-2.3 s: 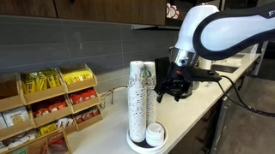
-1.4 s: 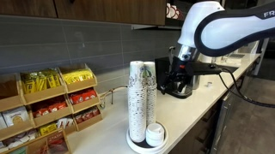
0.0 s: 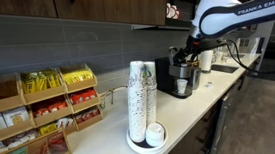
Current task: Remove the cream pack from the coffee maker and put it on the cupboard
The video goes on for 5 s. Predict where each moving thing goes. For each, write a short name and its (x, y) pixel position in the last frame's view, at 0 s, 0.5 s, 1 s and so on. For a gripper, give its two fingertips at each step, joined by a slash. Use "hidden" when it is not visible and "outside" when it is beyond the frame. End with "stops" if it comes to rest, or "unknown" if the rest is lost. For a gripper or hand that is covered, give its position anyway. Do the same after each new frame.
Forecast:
gripper: (192, 60)/(180, 64) (190, 59)/(181, 62) (188, 59)/(180, 62) (189, 58)/(181, 61) (191, 61)/(183, 63) (190, 61)/(182, 63) (189, 62)/(182, 64) (188, 63)/(181, 65) (187, 64)/(181, 65) stops

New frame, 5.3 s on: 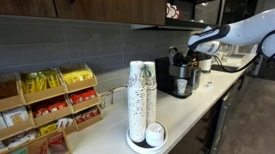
small white cream pod: (184, 66) (184, 66) (185, 62) (186, 58) (187, 61) (187, 68) (185, 78) (184, 88) (182, 99) (181, 105) (180, 107)
gripper: (185, 64)/(181, 65) (185, 64)/(181, 65) (186, 62)/(181, 63) (188, 55)/(184, 56) (188, 56)/(185, 57) (186, 67)/(184, 68) (187, 69)/(185, 70) (185, 79)/(182, 81) (181, 97)/(179, 99) (180, 100)/(179, 103) (180, 101)/(178, 104)

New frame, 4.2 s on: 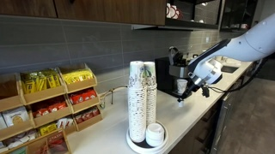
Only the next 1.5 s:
gripper: (180, 99)/(179, 102) (180, 100)/(179, 103) (181, 99)/(178, 103) (184, 88)/(182, 93)

